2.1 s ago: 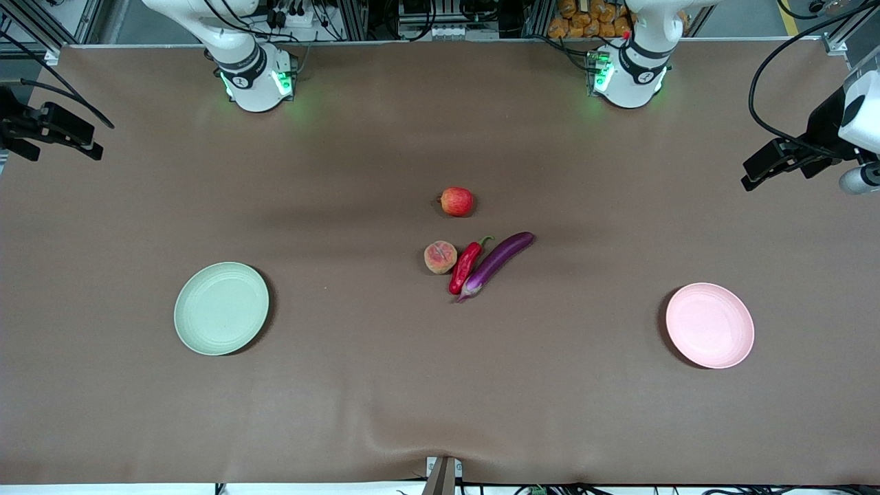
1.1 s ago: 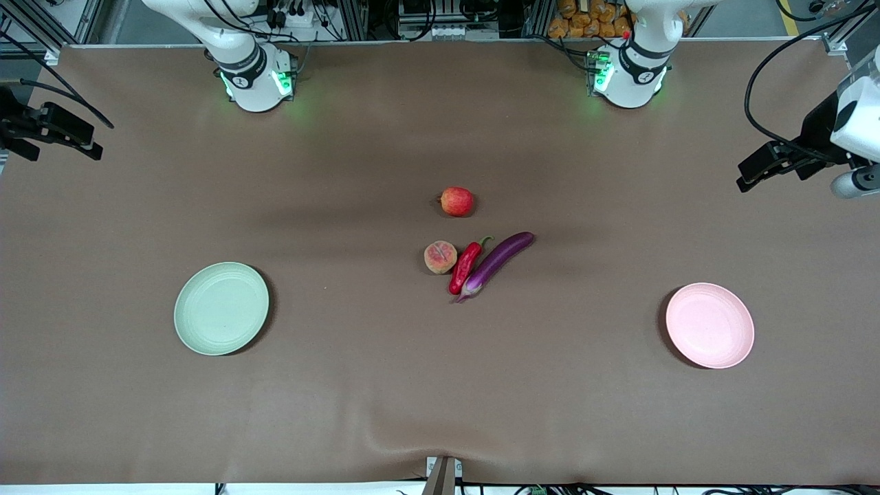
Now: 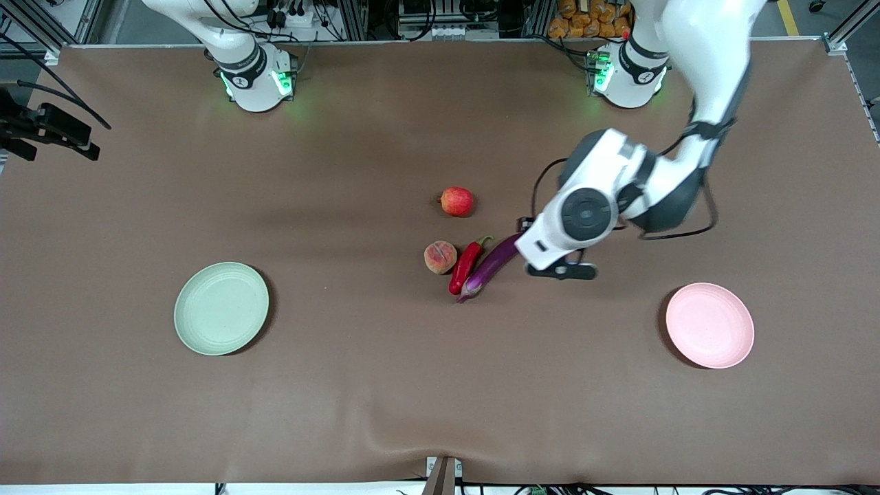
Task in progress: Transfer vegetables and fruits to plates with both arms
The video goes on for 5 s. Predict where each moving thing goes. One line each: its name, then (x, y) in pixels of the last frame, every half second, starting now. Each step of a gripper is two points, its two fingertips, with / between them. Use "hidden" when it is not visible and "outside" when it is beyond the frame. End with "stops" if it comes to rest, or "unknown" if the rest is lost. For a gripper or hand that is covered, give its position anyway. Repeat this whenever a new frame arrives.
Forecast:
purple eggplant: (496, 263) (496, 263) (497, 262) (507, 265) (561, 278) (682, 300) (712, 302) stops
robot's left gripper: (531, 229)/(572, 231) (494, 243)/(530, 250) (488, 242)/(520, 252) (494, 247)/(508, 253) (552, 267)/(568, 270) (665, 283)/(682, 282) (699, 283)/(715, 284) (702, 288)/(716, 289) (705, 290)/(720, 292) (702, 293)/(734, 295) (640, 300)/(675, 301)
robot's right gripper: (37, 155)/(96, 155) (36, 155)/(95, 154) (37, 154)/(95, 154) (34, 154)/(93, 154) (33, 153)/(91, 153) (36, 154)/(94, 155) (87, 186)/(140, 183) (179, 243)/(221, 238) (281, 247)/(320, 253) (362, 244)/(396, 259) (415, 208)/(447, 225)

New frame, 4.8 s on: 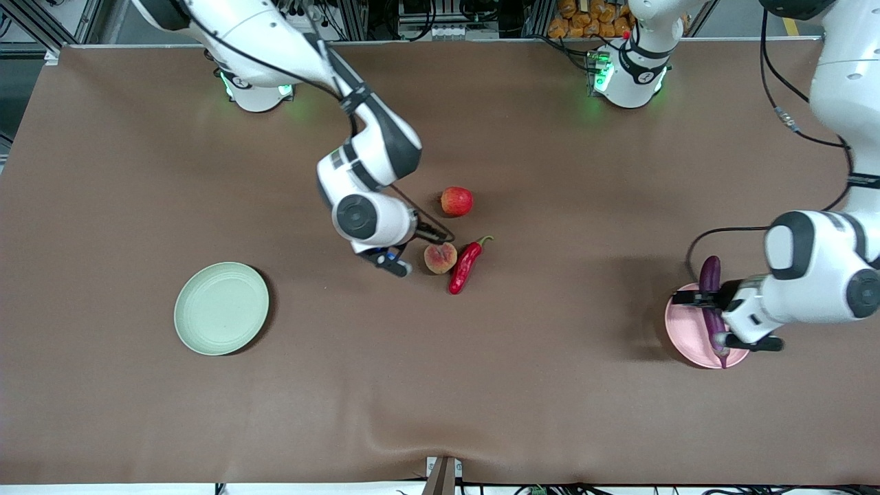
red apple: (457, 202) (457, 202) (458, 202) (424, 205) (299, 251) (231, 274) (208, 281) hidden hidden hidden hidden
red chili pepper: (466, 265) (466, 265) (466, 265) (466, 265) (466, 265) (466, 265) (485, 270) (558, 286) (632, 303) (678, 316) (682, 321)
robot's left gripper: (673, 301)/(707, 303) (582, 300)/(616, 297) (522, 285)/(555, 284) (499, 272)/(531, 280) (466, 253)/(495, 267) (461, 247)/(486, 262) (454, 243)/(475, 257) (469, 258)/(480, 264) (605, 291)/(619, 293) (679, 294)/(693, 292) (690, 305)/(703, 304)
robot's right gripper: (404, 218)/(437, 234) (428, 198)/(458, 215) (439, 198)/(464, 214) (405, 205)/(428, 219) (294, 258)/(321, 266) (177, 285)/(204, 288) (190, 289)/(217, 291) (185, 291)/(220, 295) (238, 278)/(271, 291) (347, 266)/(376, 290) (420, 250)/(446, 273)

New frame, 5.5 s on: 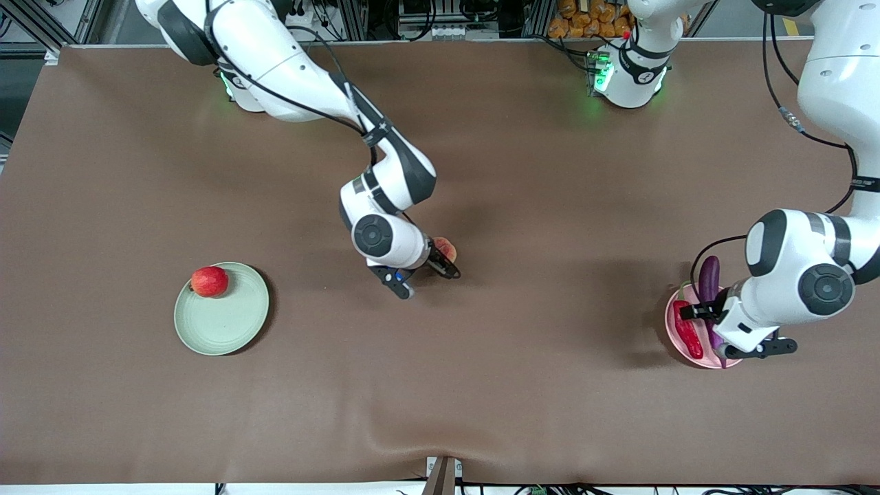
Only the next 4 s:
pinkish peach: (440, 253) (421, 265) (322, 284) (220, 303) (226, 299) (234, 293) (242, 289) stops
robot's left gripper: (687, 315)/(723, 310) (728, 316)/(780, 312) (742, 249)/(805, 243) (746, 201)/(807, 192) (748, 174)/(808, 166) (757, 172)/(816, 162) (754, 167)/(813, 157) (761, 160)/(819, 150) (760, 158)/(819, 148)
robot's right gripper: (423, 244)/(449, 267) (415, 250)/(439, 268) (291, 281)/(320, 296) (205, 301)/(235, 310) (207, 302)/(242, 312) (190, 298)/(229, 305) (133, 241)/(183, 241) (68, 157)/(126, 157) (53, 142)/(113, 144)

